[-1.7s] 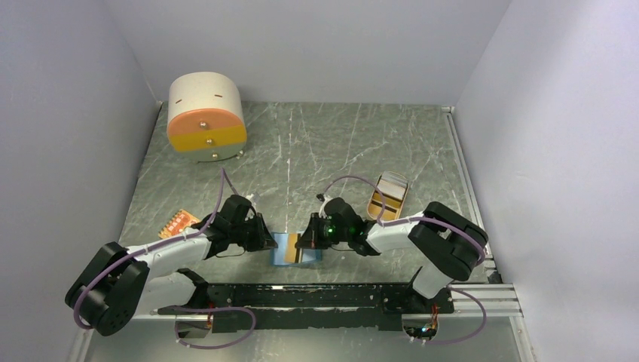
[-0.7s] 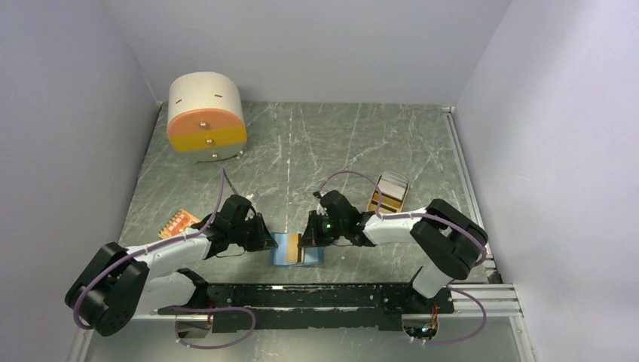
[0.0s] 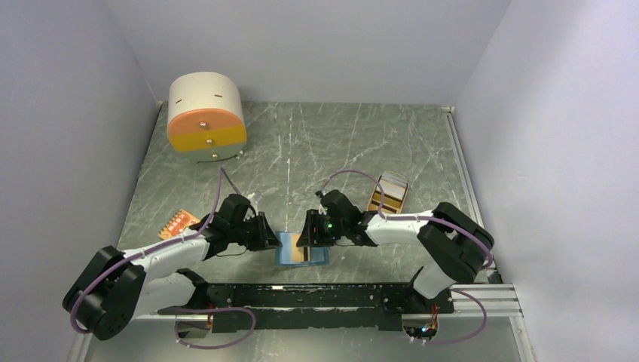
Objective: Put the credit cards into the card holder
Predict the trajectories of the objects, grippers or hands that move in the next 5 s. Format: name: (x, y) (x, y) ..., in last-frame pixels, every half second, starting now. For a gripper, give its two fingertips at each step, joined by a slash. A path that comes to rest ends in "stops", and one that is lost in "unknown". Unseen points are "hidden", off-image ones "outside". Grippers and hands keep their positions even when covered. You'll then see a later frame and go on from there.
blue card holder: (303, 249) (305, 249) (304, 249) (302, 249) (301, 249) (300, 249) (296, 246) (291, 243) (291, 245) (293, 247) (286, 242)
orange card with black stripe: (301, 248) (301, 249) (299, 249) (297, 249) (294, 249) (293, 249) (289, 244) (283, 239) hidden hidden hidden
robot's left gripper: (279, 245)/(281, 244) (284, 244)/(284, 244) (283, 244)/(284, 244) (284, 242)/(284, 242) (283, 242)/(283, 242) (284, 242)/(285, 242) (280, 237)/(280, 237) (275, 235)/(276, 235) (280, 237)/(280, 237) (283, 239)/(283, 239) (273, 234)/(273, 234)
robot's right gripper: (297, 244)/(307, 245) (295, 246)/(306, 247) (291, 246)/(302, 249) (293, 247)/(305, 250) (286, 248)/(298, 251) (286, 249)/(297, 252) (287, 246)/(302, 247) (278, 250)/(291, 251) (274, 249)/(285, 251) (280, 250)/(291, 252) (285, 238)/(294, 239)

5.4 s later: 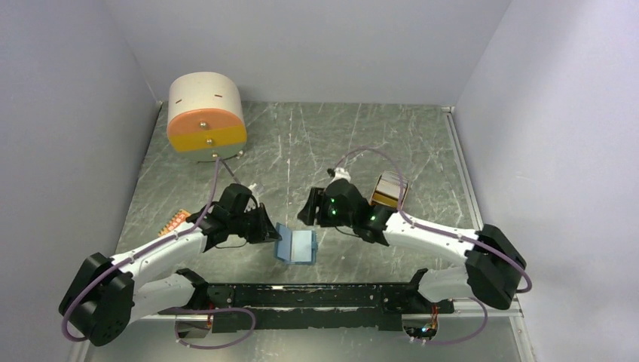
robot's right gripper: (299, 215)/(315, 216) (350, 180)/(369, 172) (379, 192)/(394, 179) (384, 198)/(396, 184) (385, 196)/(397, 181) (386, 198)/(397, 183) (390, 192)/(397, 182) (391, 190)/(395, 185) (390, 189)/(393, 185) (387, 187)/(387, 187) (374, 177)/(374, 177)

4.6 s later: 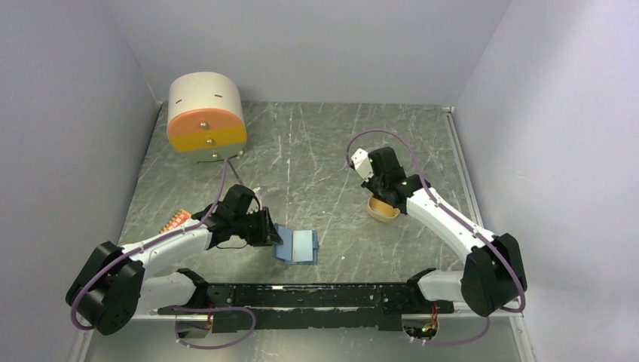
orange card with black stripe: hidden (361, 171) (331, 200) (299, 232) (299, 235) (299, 236) (300, 238) stops
robot's right gripper: (386, 187)/(386, 187) (368, 172)/(368, 172) (332, 201)/(332, 201) (302, 231)/(302, 231) (302, 234)/(302, 234) (303, 235)/(303, 235) stops

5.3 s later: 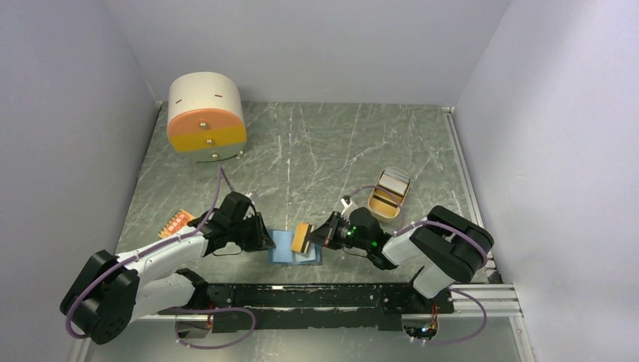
orange card with black stripe: (303, 239) (303, 240) (300, 242) (297, 244) (293, 246) stops
robot's right gripper: (306, 237)/(306, 237) (308, 238)/(308, 238) (304, 241)/(304, 241) (303, 243)/(303, 243) (300, 246)/(300, 246) (294, 247)/(294, 247) (294, 243)/(301, 244) (293, 246)/(300, 247) stops

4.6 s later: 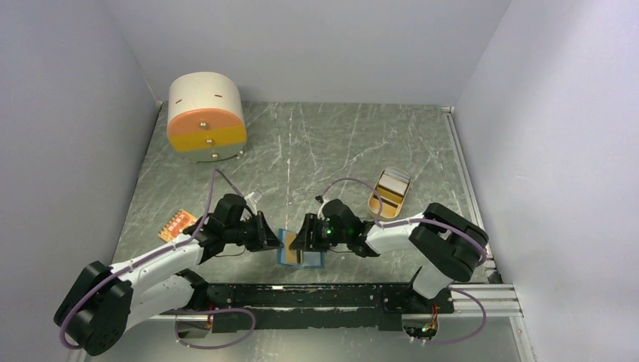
orange card with black stripe: (294, 249) (293, 250) (290, 249) (287, 248) (290, 249) (290, 248) (287, 245) (281, 242) hidden hidden hidden

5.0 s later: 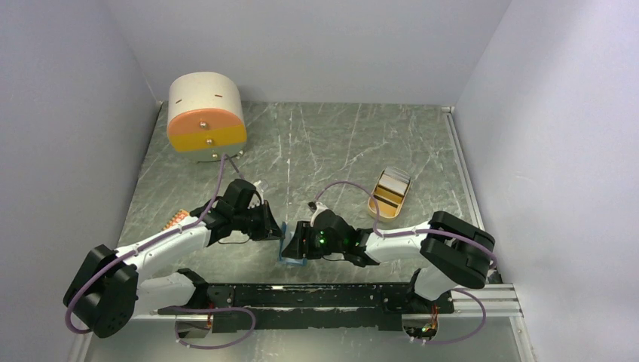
robot's right gripper: (283, 253)/(293, 253) (281, 250)/(291, 251) (282, 249)/(290, 249) (284, 249)/(289, 249) (284, 249)/(290, 250) (285, 250)/(291, 250) (291, 250)/(298, 251) (300, 247)/(308, 247) (294, 240)/(301, 240) (311, 188)/(321, 186) (369, 172)/(380, 167)

